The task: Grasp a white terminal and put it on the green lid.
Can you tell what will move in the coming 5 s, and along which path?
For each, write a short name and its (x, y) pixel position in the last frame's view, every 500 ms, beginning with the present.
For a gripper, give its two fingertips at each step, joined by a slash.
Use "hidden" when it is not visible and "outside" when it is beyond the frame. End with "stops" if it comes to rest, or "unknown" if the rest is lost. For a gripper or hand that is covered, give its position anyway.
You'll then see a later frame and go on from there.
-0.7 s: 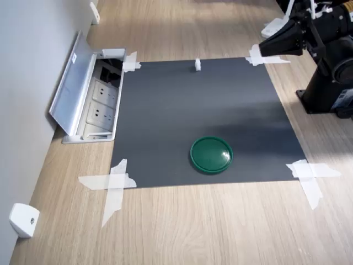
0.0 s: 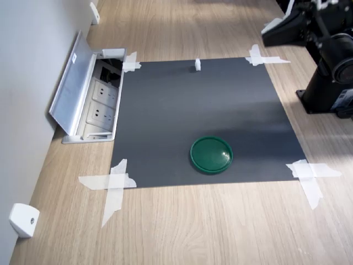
black robot gripper: (265, 43)/(263, 39) (244, 26)/(242, 23) (234, 19)/(231, 14) (231, 19)/(225, 10) (228, 19)/(220, 6) (215, 30)/(207, 17) (200, 43)/(193, 31) (201, 58)/(193, 46) (201, 73)/(194, 61) (200, 71)/(194, 63) (200, 70)/(195, 64)

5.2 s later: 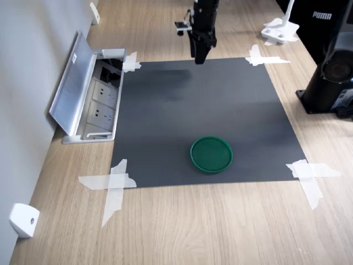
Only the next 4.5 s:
white terminal block: hidden hidden (199, 110) (206, 135) (208, 145) stops
black robot gripper: (199, 63)/(194, 57) (201, 92)/(190, 86) (205, 119)/(190, 113) (213, 142)/(198, 136) (219, 154)/(197, 145) (222, 156)/(194, 144) outside outside outside (263, 40)/(262, 36)

